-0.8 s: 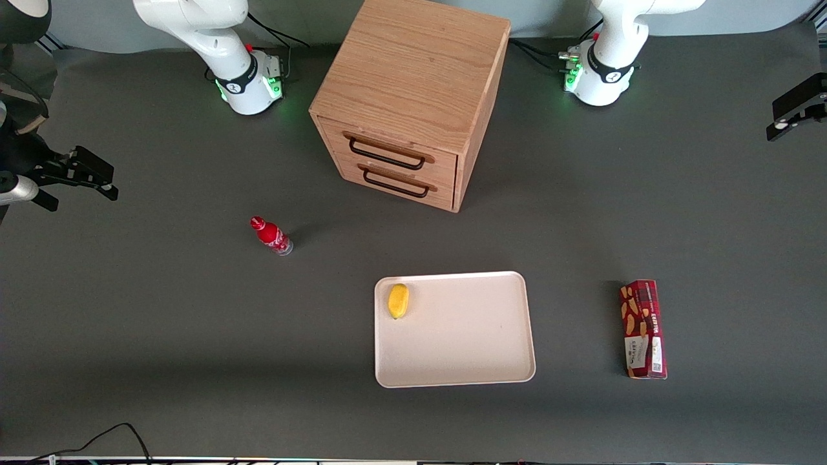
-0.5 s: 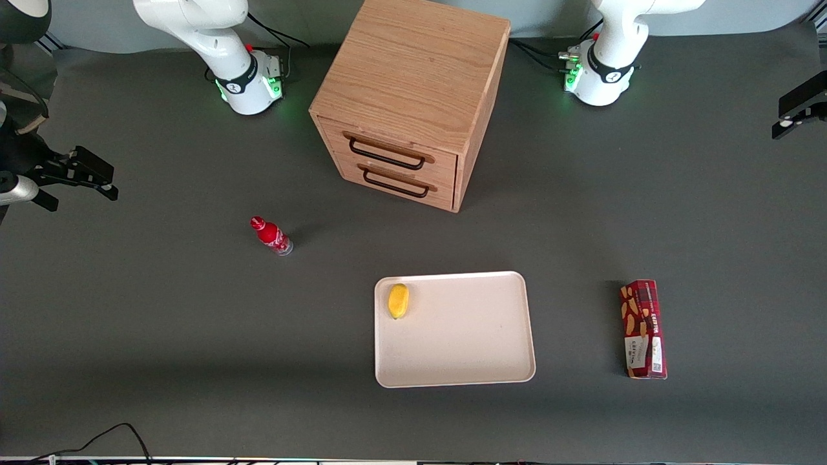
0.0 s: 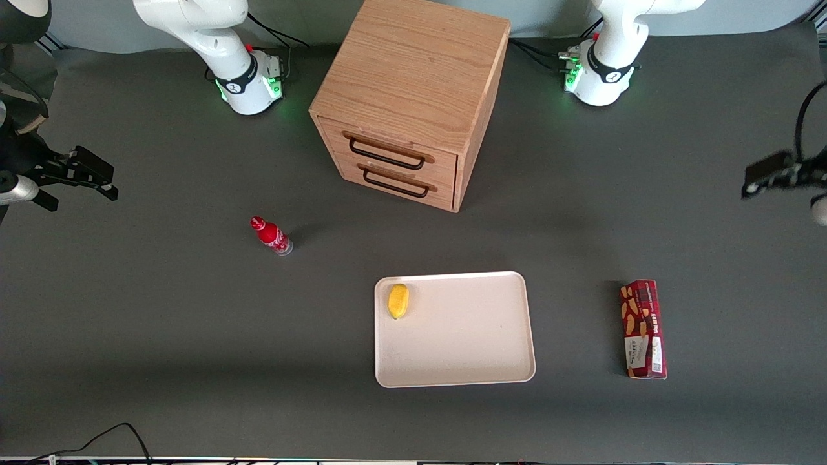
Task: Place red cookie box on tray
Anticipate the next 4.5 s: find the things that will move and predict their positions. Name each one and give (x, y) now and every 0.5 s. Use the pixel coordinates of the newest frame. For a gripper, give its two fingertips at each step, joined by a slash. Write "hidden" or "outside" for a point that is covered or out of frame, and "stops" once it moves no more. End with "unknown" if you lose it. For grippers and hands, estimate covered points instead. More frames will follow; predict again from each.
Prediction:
red cookie box: (643, 329) (643, 329) (643, 329) (631, 308) (615, 281) (598, 254) (548, 291) (507, 321) stops
right gripper: outside (706, 328)/(745, 328) (645, 333)/(679, 333) (621, 314)/(653, 313) (607, 288)/(638, 286) (593, 262)/(623, 258) (539, 297)/(566, 296) (495, 325)/(519, 325) (497, 325)/(526, 325) (512, 323)/(548, 323)

